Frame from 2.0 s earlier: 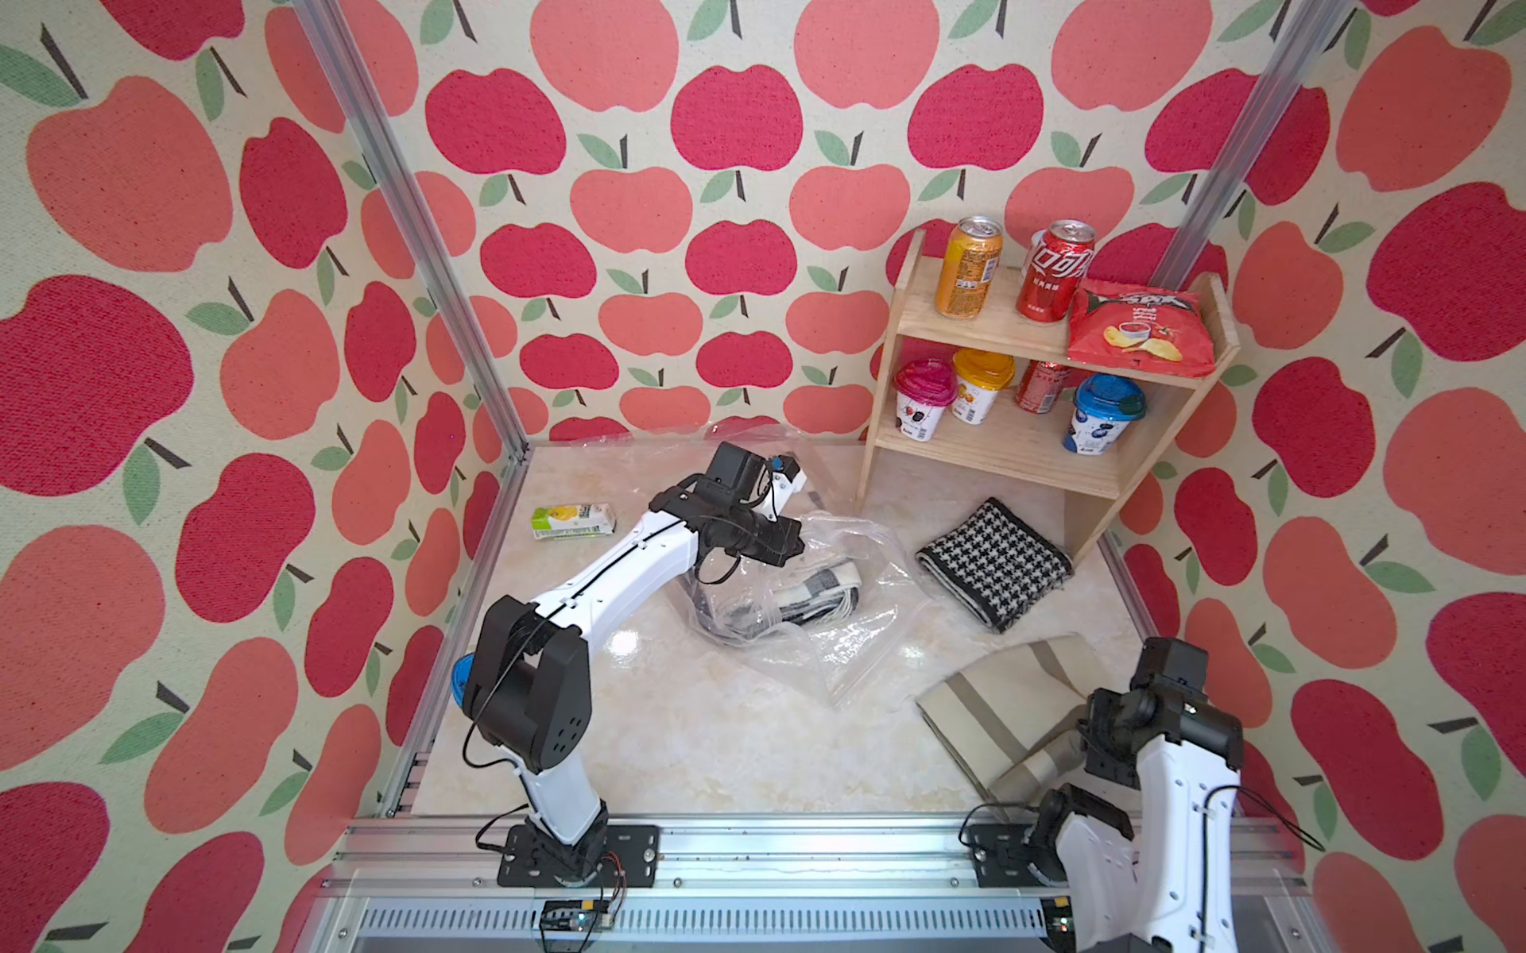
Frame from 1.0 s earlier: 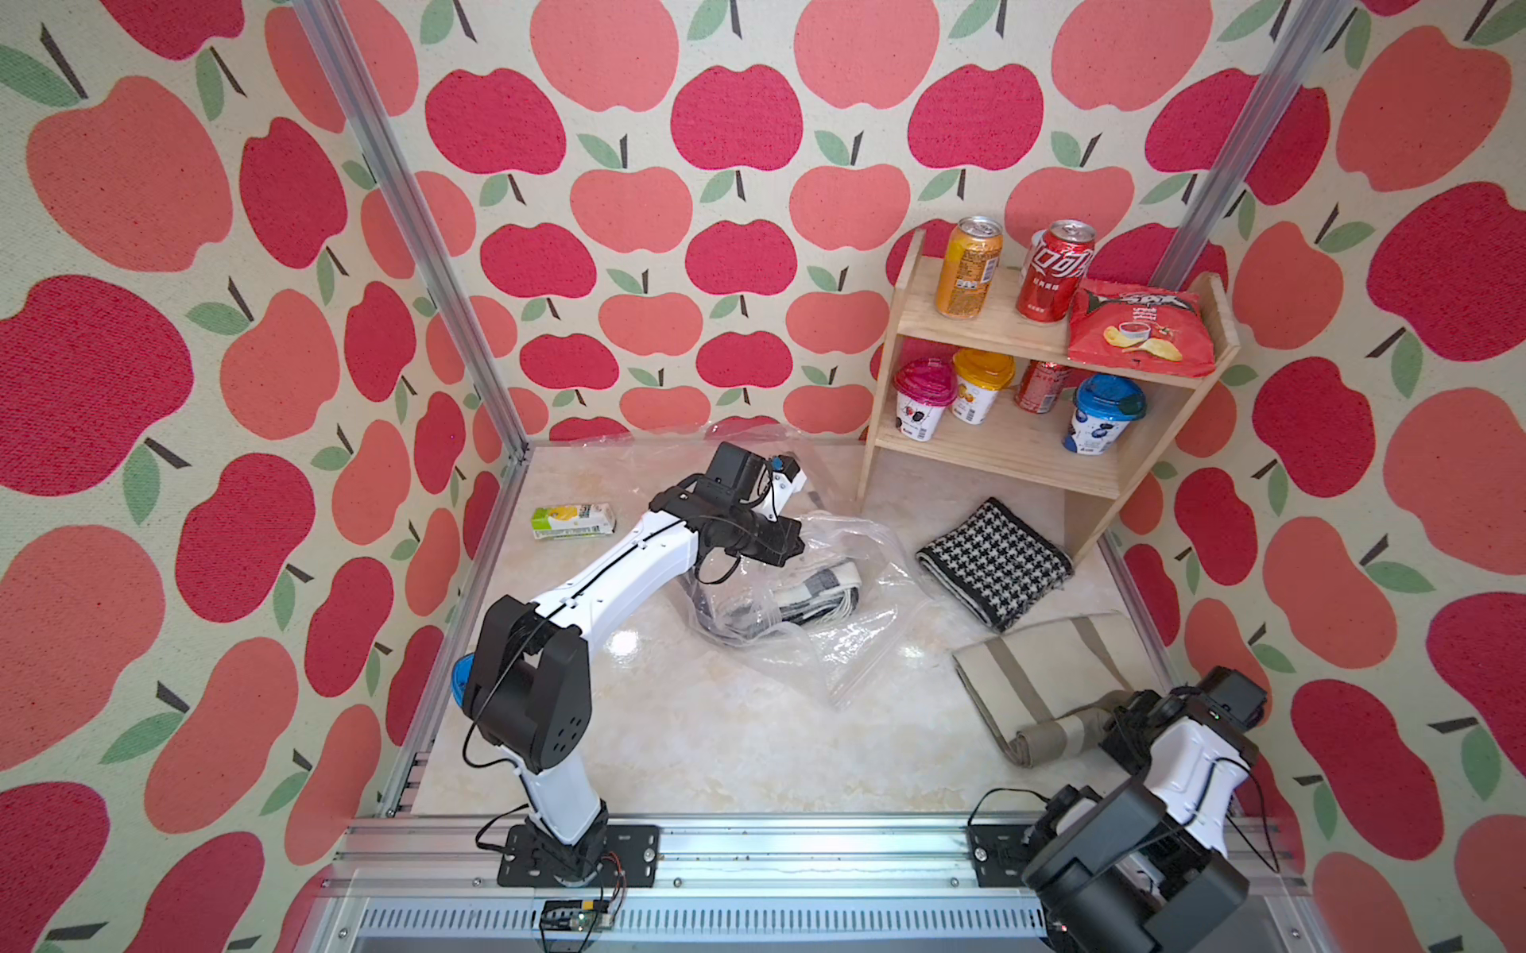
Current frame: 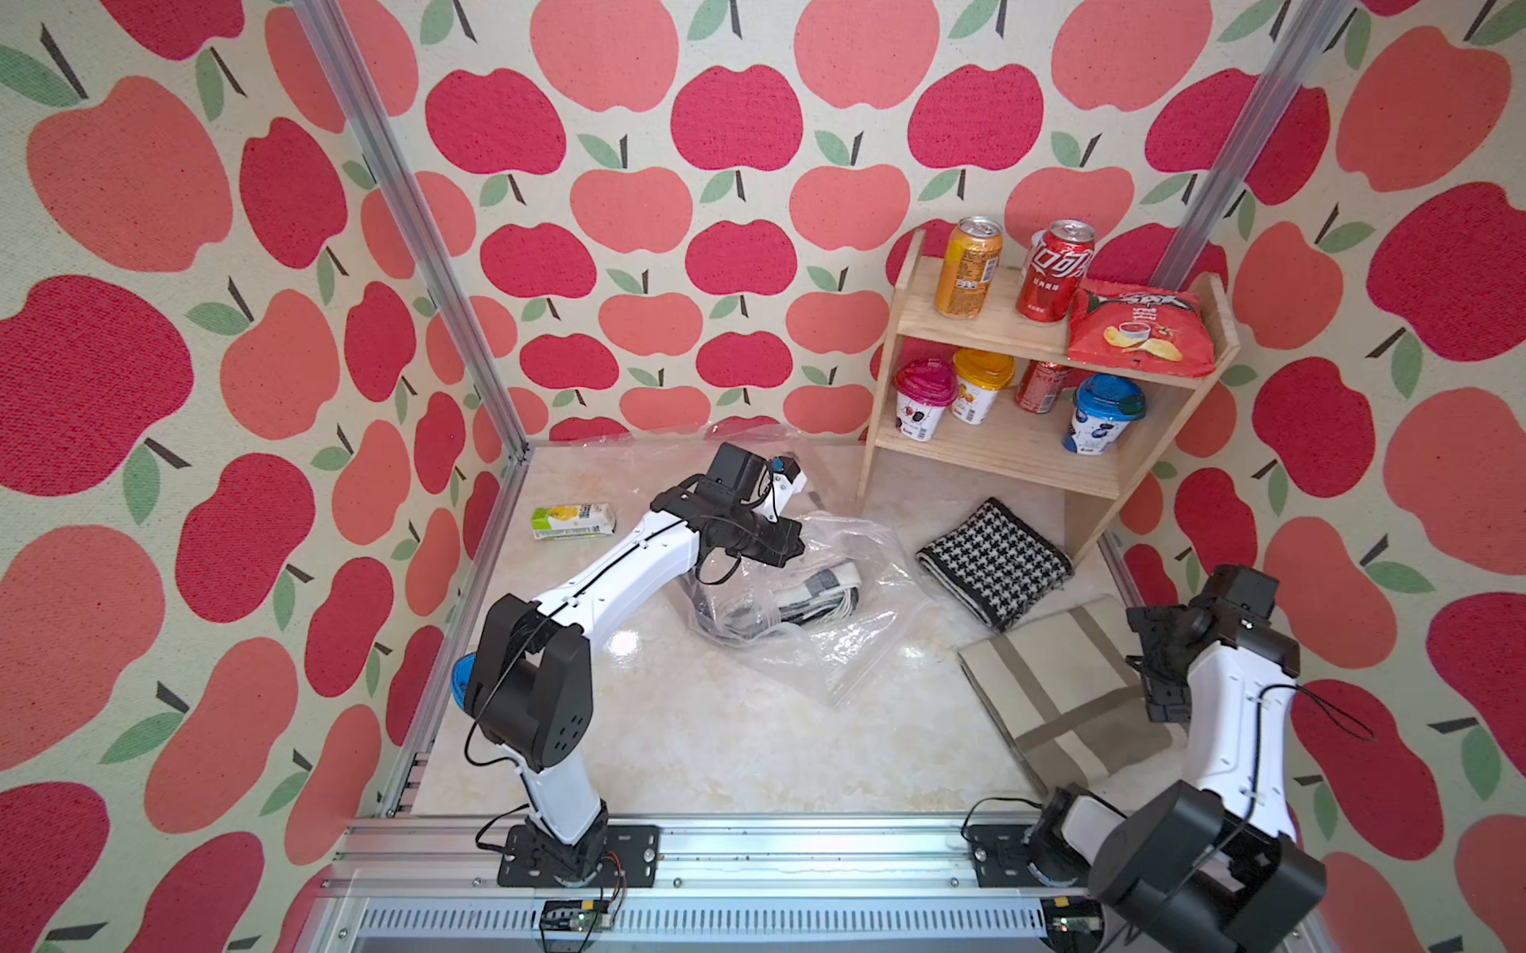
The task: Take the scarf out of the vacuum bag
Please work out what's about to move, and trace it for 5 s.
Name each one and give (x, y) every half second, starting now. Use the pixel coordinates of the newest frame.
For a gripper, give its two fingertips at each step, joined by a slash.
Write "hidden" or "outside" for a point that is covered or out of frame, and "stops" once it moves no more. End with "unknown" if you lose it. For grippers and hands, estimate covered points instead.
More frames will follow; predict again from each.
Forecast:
robot's left gripper: (801, 548)/(803, 549) (801, 548)/(802, 549) (798, 550)/(799, 550) (798, 528)/(800, 528) (797, 533)/(799, 534) (789, 552)/(790, 553) (791, 544)/(792, 545) (784, 546)/(786, 547) (777, 550)/(779, 551) (773, 538)/(775, 539) (769, 523)/(771, 524)
robot's right gripper: (1139, 634)/(1154, 704) (1042, 615)/(1078, 675) (872, 587)/(918, 620) (810, 599)/(860, 617) (806, 612)/(853, 624) (787, 592)/(826, 605) (771, 584)/(801, 597) (774, 569)/(802, 585) (767, 557)/(793, 574) (766, 551)/(781, 562) (772, 553)/(774, 554)

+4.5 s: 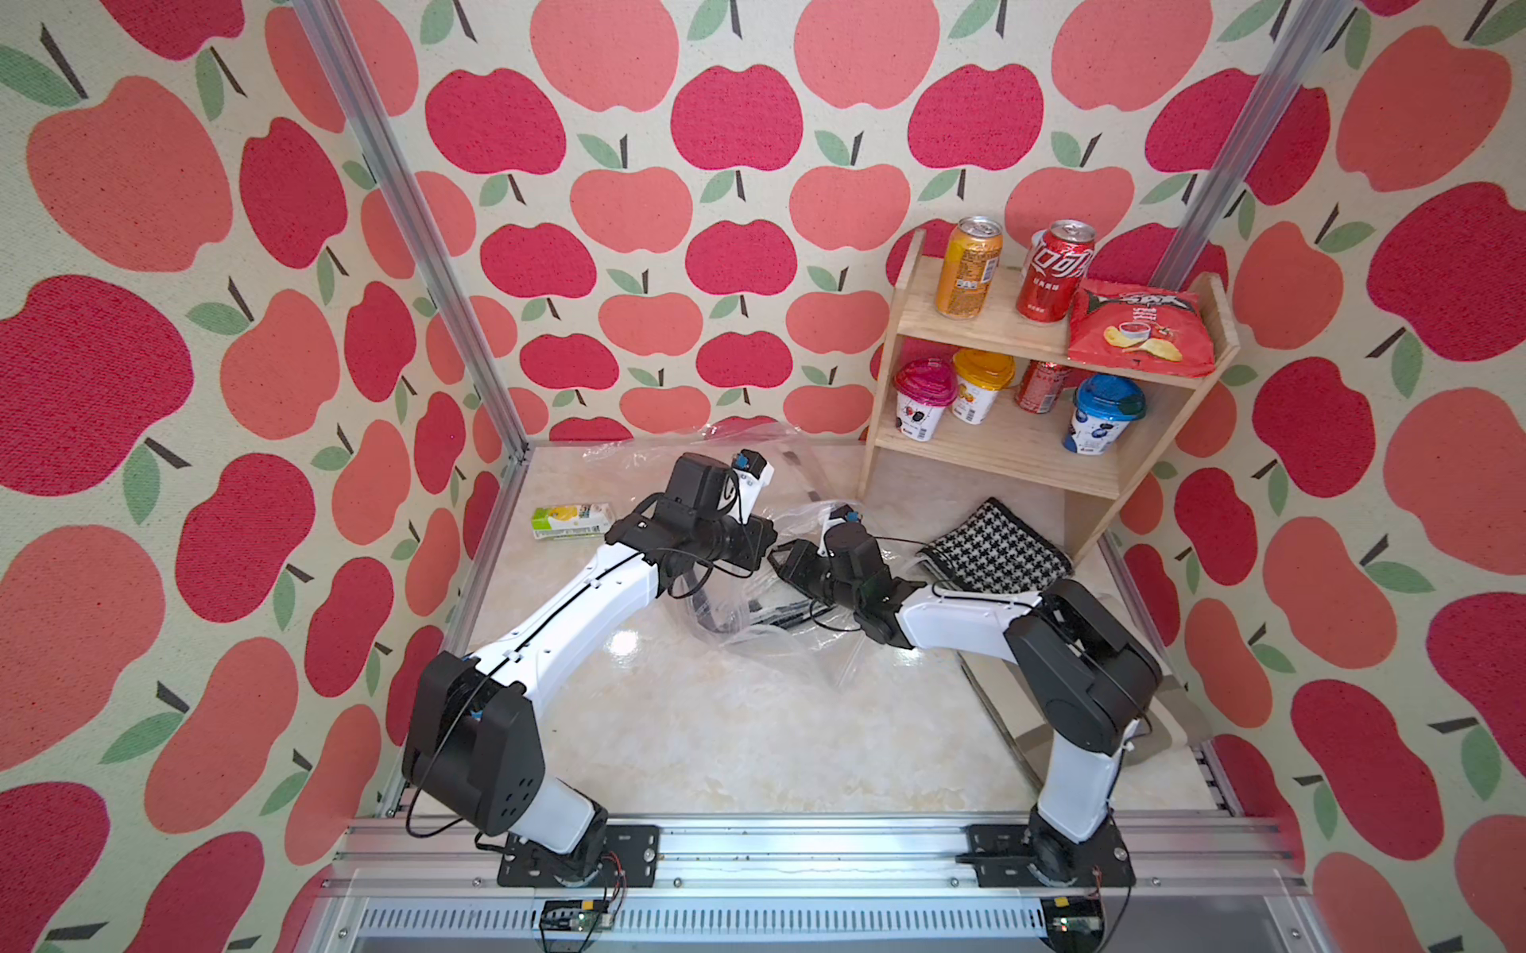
cream scarf: (756, 534) (756, 534) (756, 534) (756, 534) (756, 534) (756, 534) (756, 534) (758, 536) (767, 550) (787, 575) (821, 607)
robot's right gripper: (767, 551)/(780, 560) (773, 553)/(774, 554) (767, 555)/(790, 575) (769, 562)/(793, 583) (770, 565)/(793, 588) (771, 559)/(789, 578) (770, 553)/(778, 562) (774, 549)/(776, 551) (790, 555)/(793, 557) (823, 575)/(826, 577) (890, 617)/(893, 618)

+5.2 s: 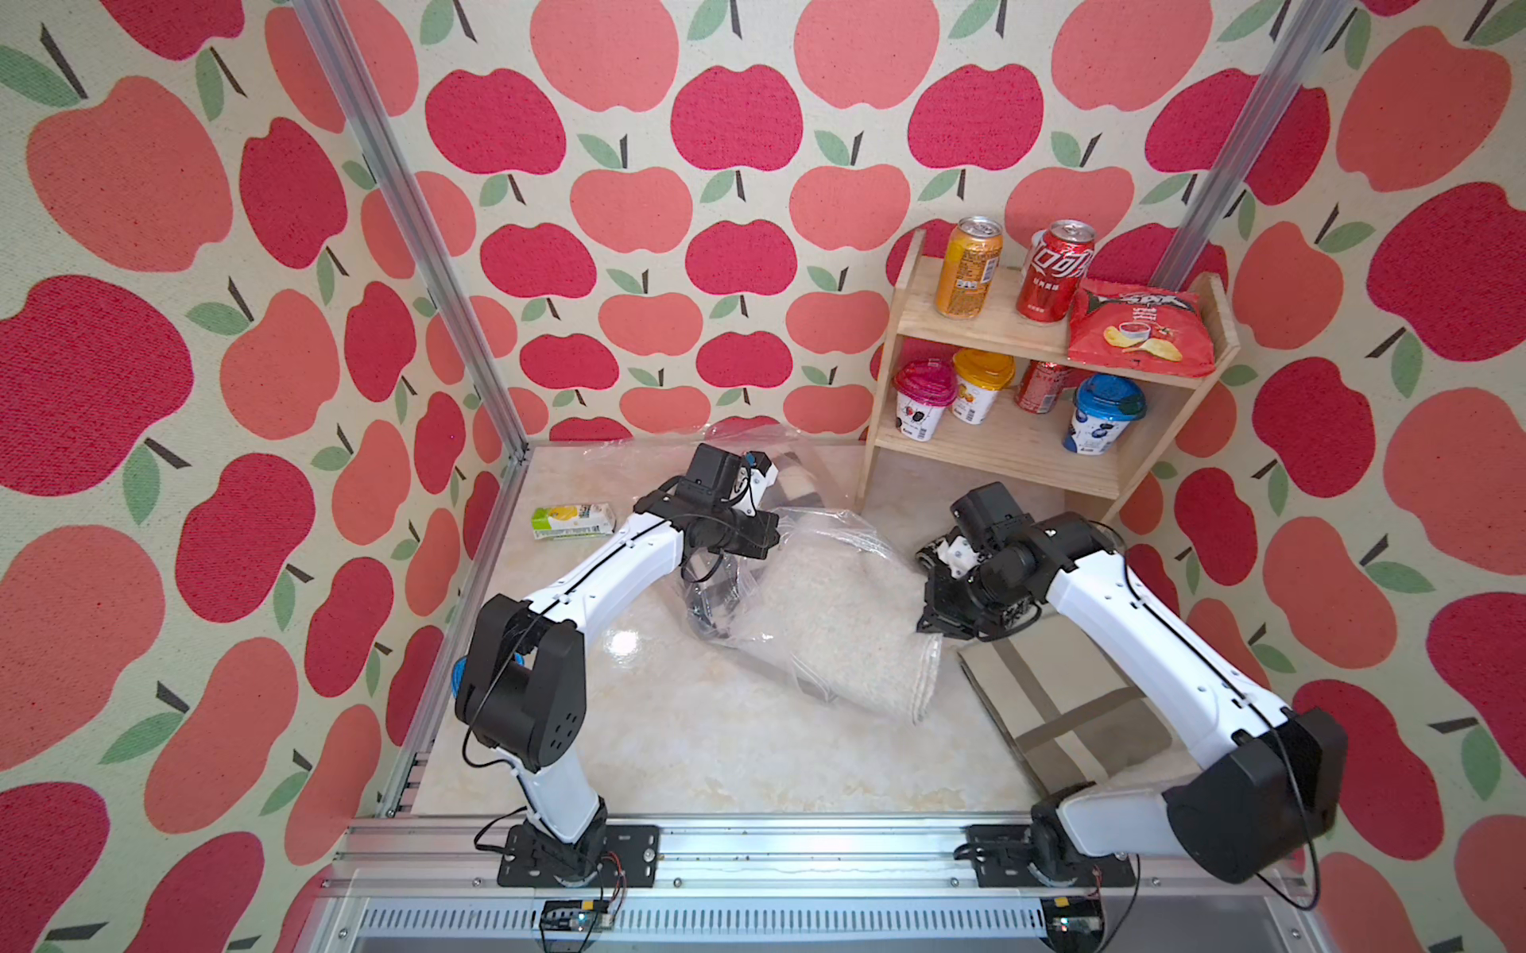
cream scarf: (832, 617) (911, 648) (959, 667) (1000, 675) (1028, 660) (1041, 651) (1053, 642) (1062, 640) stops
robot's right gripper: (919, 629)/(923, 630) (999, 651)/(1003, 652) (1040, 651)/(1045, 652) (1052, 649)/(1056, 650) (1091, 619)/(1096, 620) (1095, 594)/(1101, 595) (1124, 591)/(1130, 591) (1148, 605)/(1154, 605) (1141, 626)/(1146, 626) (1106, 612)/(1179, 622) (1093, 594)/(1167, 609)

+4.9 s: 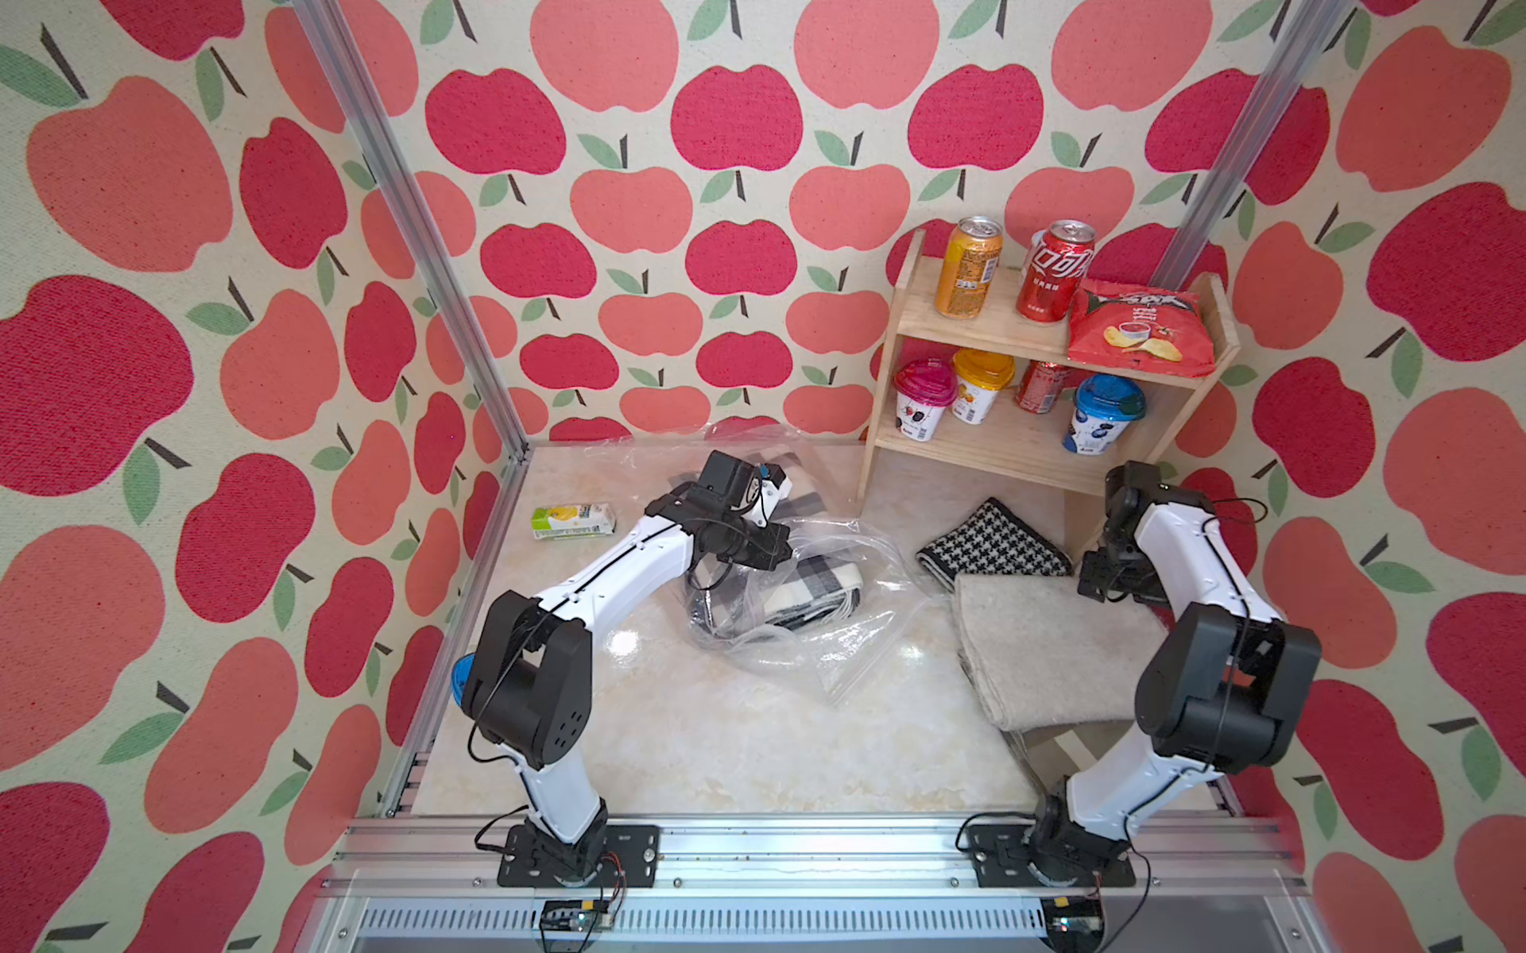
robot's left gripper: (790, 554)/(791, 554) (792, 556)/(793, 556) (792, 559)/(794, 559) (796, 567)/(797, 568) (804, 571)/(805, 571) (791, 573)/(792, 573) (784, 584)/(785, 585) stops
robot's right gripper: (1105, 599)/(1179, 611) (1002, 564)/(1061, 596) (860, 580)/(903, 609) (829, 583)/(860, 621) (822, 585)/(844, 626) (805, 581)/(820, 622) (799, 568)/(811, 609) (795, 564)/(805, 602) (796, 558)/(800, 579) (793, 561)/(798, 587) (781, 573)/(789, 603)

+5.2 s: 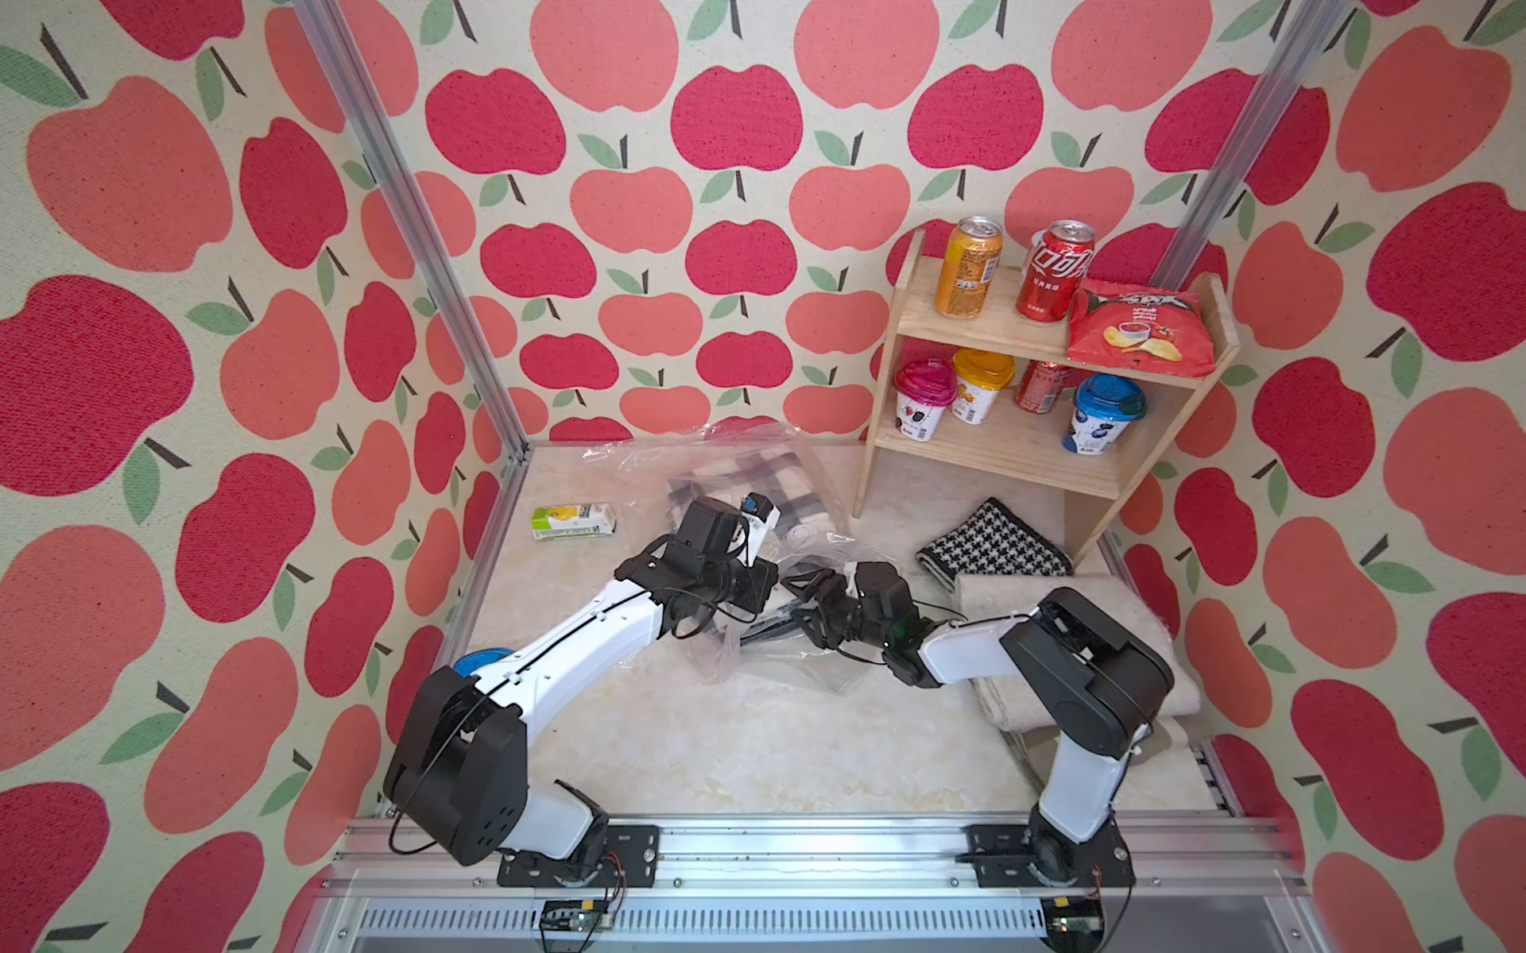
grey and white plaid scarf: (763, 541) (763, 541) (763, 541) (763, 541) (763, 541) (763, 539) (771, 543) (773, 538) (771, 524) (781, 532) (800, 551)
robot's left gripper: (775, 577)/(776, 578) (775, 576)/(776, 577) (770, 593)/(771, 594) (769, 592)/(771, 593) (768, 591)/(769, 592) (768, 574)/(770, 574) (781, 551)/(782, 551) (769, 545)/(771, 545) (738, 531)/(739, 531) (750, 536)/(752, 536) (776, 533)/(777, 533)
robot's right gripper: (783, 581)/(791, 612) (786, 584)/(795, 615) (789, 582)/(795, 607) (785, 579)/(792, 604) (785, 585)/(786, 587) (787, 566)/(788, 568) (810, 559)/(811, 562) (824, 530)/(825, 532) (804, 506)/(805, 508) (822, 526)/(824, 528) (842, 557)/(844, 559)

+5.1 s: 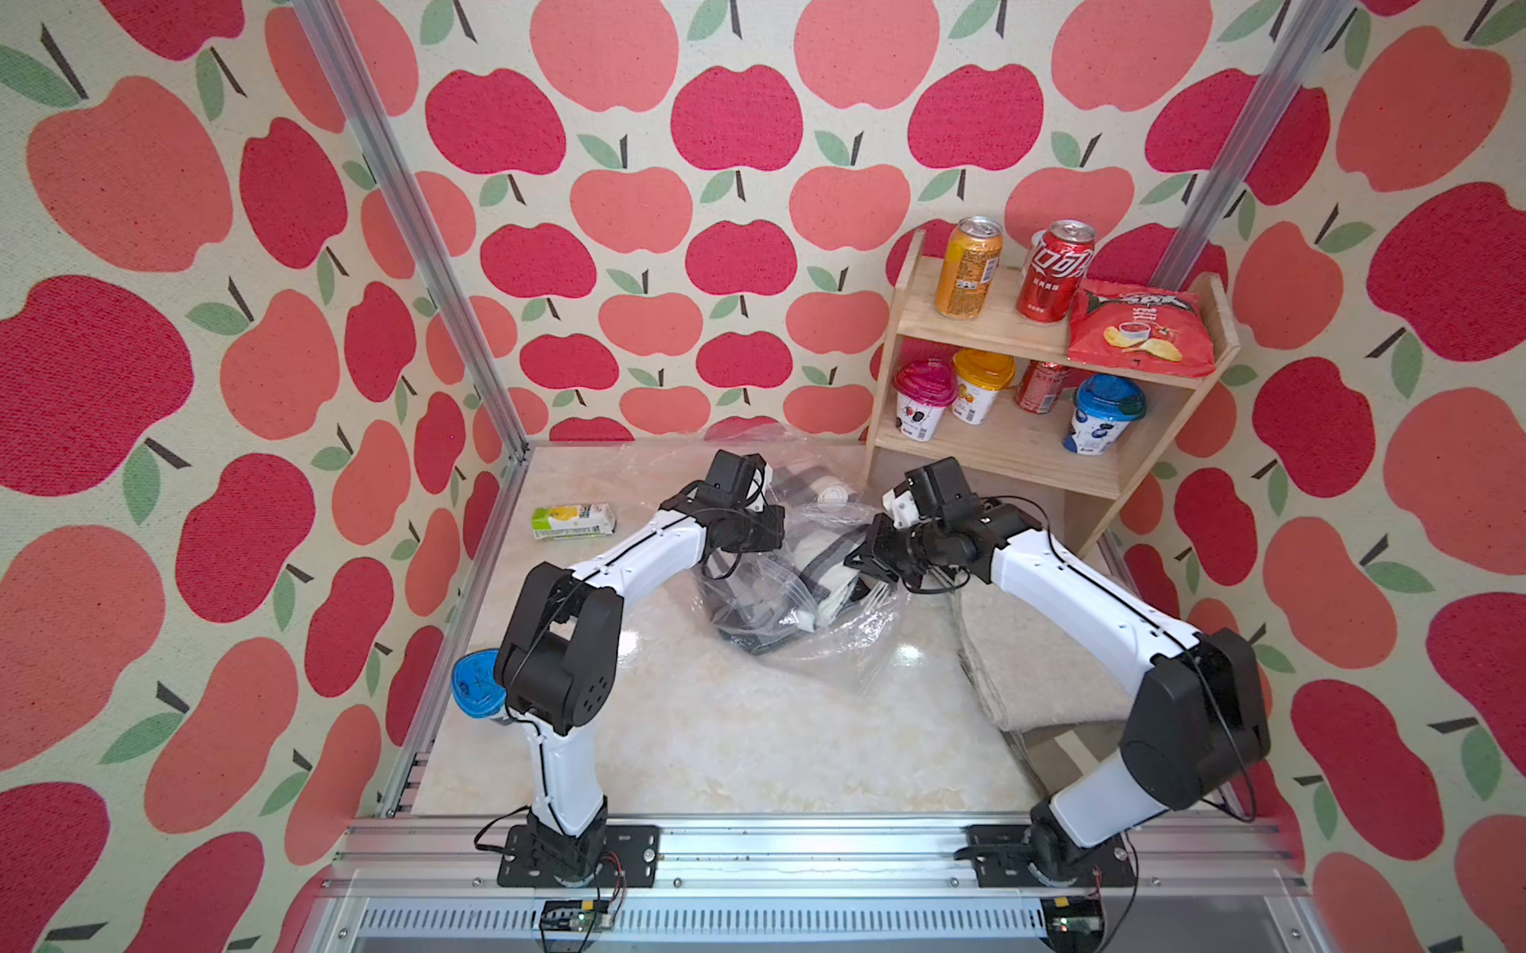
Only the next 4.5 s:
grey and white plaid scarf: (804, 555) (827, 569) (853, 590) (887, 598) (935, 593) (972, 595) (1013, 597) (1055, 607) (1076, 611) (1083, 616)
robot's right gripper: (846, 562)/(848, 563) (870, 569)/(873, 570) (916, 598)/(920, 599) (980, 592)/(984, 592) (1029, 577)/(1033, 578) (1068, 580)/(1072, 581) (1111, 584)/(1115, 584) (1161, 585)/(1166, 586) (1197, 579)/(1203, 580) (1203, 597)/(1208, 599)

